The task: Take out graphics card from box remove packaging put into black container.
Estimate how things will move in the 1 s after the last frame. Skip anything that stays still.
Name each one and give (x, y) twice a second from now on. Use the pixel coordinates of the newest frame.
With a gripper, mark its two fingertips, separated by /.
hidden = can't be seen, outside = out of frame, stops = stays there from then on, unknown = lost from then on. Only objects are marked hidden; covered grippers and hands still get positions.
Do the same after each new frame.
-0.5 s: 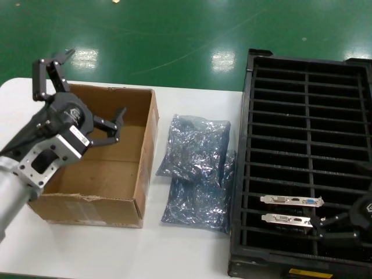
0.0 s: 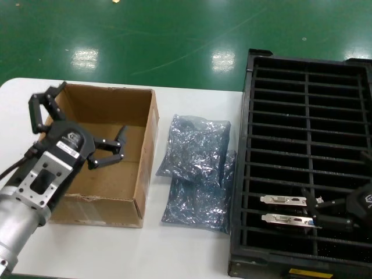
left gripper: (65, 83)/(124, 126) (56, 120)/(121, 144) (49, 157)/(113, 167)
right gripper: (303, 189)/(362, 152) (311, 175)/(371, 146) (320, 177)/(371, 153)

